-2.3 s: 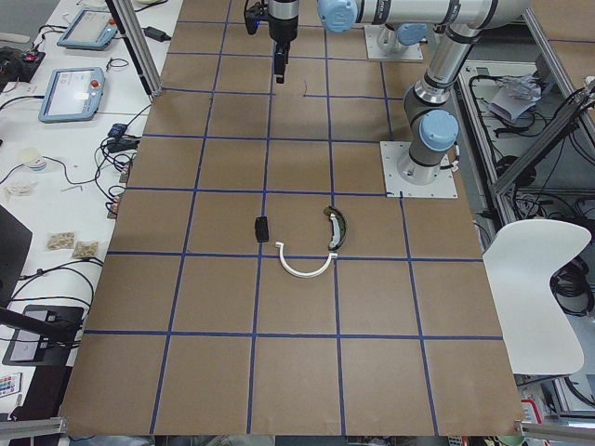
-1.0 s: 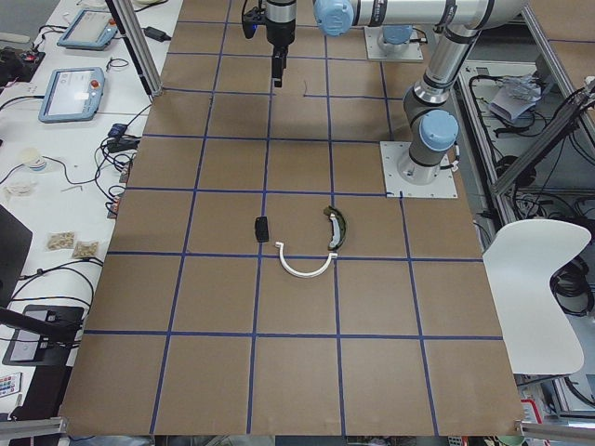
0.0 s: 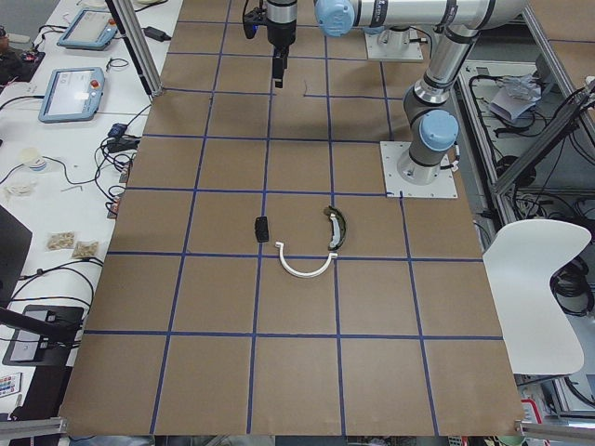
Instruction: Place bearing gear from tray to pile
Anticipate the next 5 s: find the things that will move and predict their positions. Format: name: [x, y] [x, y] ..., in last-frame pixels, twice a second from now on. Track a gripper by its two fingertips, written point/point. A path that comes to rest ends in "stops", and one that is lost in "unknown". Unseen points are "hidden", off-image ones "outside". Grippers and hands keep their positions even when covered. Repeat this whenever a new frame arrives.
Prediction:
robot's right gripper: outside outside outside outside outside outside outside outside [284, 27]/[283, 24] [286, 65]/[286, 61] [279, 67]/[279, 61]

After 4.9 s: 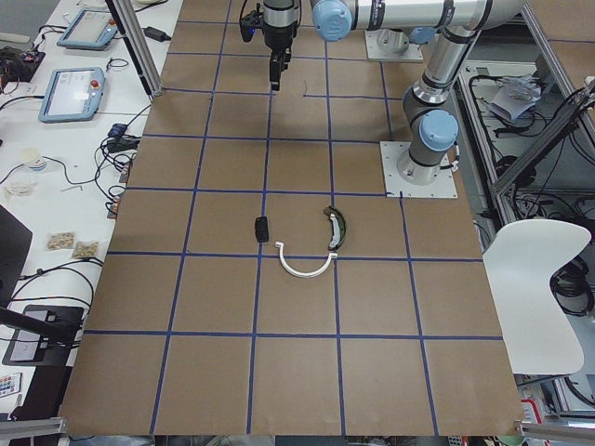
small black bearing gear: hidden hidden hidden [295, 115] [295, 115] [295, 115] [295, 115] [295, 115] [295, 115] [280, 120] [263, 126]
robot's left gripper: [276, 93]/[280, 75] [275, 97]/[279, 80] [279, 98]/[282, 80] [287, 90]/[291, 73] [285, 102]/[289, 86] [286, 110]/[291, 95] [292, 118]/[297, 103] [293, 122]/[298, 107] [295, 120]/[297, 114] [288, 117]/[289, 113] [262, 136]/[263, 131]
robot's right gripper: [282, 69]/[282, 65] [263, 32]/[261, 22] outside outside outside outside outside outside outside outside outside

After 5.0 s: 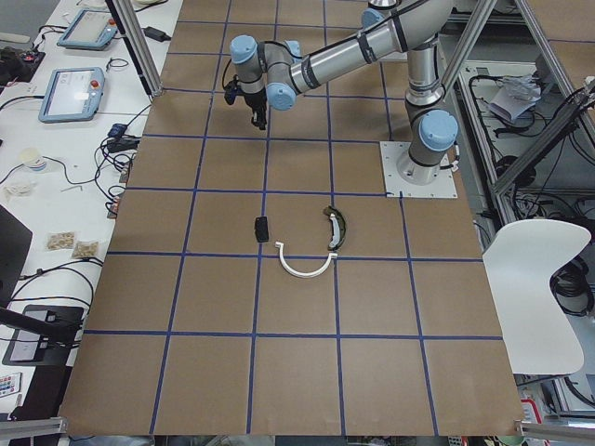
small black bearing gear: [261, 126] [272, 197] [282, 216] [291, 230] stops
robot's left gripper: [260, 140]/[261, 136] [274, 202]/[274, 196] [295, 234]/[294, 227] [296, 233]/[295, 227] [289, 235]/[289, 219] [264, 205]/[269, 184] [257, 160]/[262, 141] [264, 129]/[267, 111] [272, 122]/[268, 105] [276, 122]/[269, 107] [278, 124]/[271, 111]
robot's right gripper: outside outside outside [287, 30]/[285, 26] [284, 65]/[282, 61] [281, 62]/[278, 51] [276, 17]/[273, 4] outside stops

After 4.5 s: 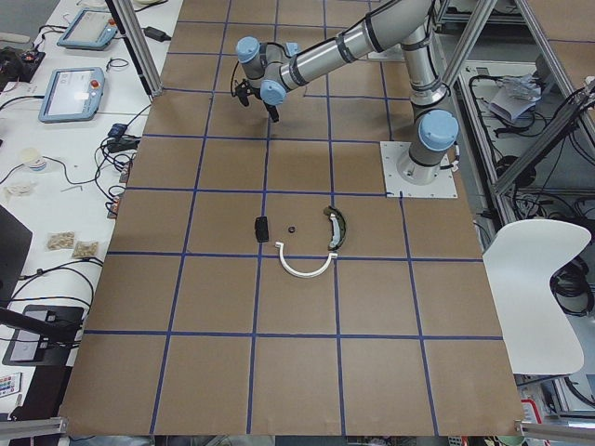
small black bearing gear: hidden hidden [274, 116] [274, 145] [274, 180] [292, 210] [294, 215] stops
robot's left gripper: [276, 122]/[269, 107] [278, 124]/[271, 111] [275, 121]/[274, 118] [263, 131]/[262, 128] [272, 179]/[272, 177] [294, 213]/[294, 210] [299, 219]/[298, 216] [297, 221]/[297, 218] [293, 225]/[293, 208] [289, 222]/[288, 201] [274, 210]/[276, 187]

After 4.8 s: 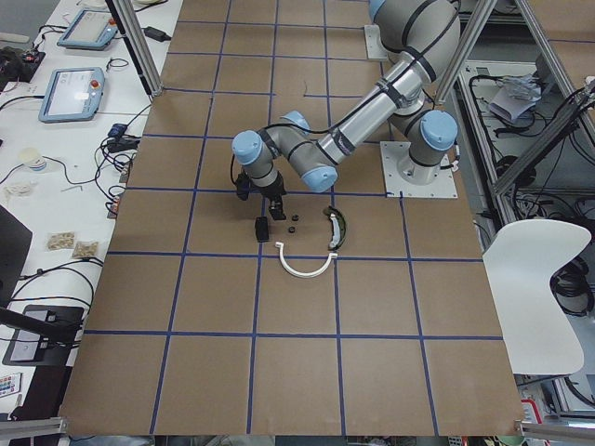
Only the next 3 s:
robot's left gripper: [284, 218]/[284, 196] [259, 185]/[262, 164] [255, 127]/[257, 108] [268, 90]/[267, 71] [277, 88]/[275, 69] stops

